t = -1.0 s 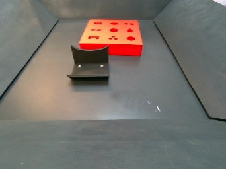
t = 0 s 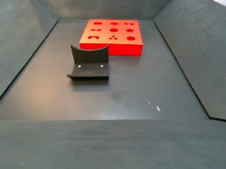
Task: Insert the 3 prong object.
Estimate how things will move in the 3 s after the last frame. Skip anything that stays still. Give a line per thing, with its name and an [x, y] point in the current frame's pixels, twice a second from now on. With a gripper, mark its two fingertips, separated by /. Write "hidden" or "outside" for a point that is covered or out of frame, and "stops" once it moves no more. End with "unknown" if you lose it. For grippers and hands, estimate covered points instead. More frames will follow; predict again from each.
brown three-prong peg: hidden hidden [110, 5] [110, 12] [112, 16] [113, 23] [114, 27]
robot gripper: outside outside [101, 5]/[117, 4] [102, 11]/[117, 10] [104, 16]/[119, 15] [105, 23]/[120, 22] [107, 27]/[121, 26]

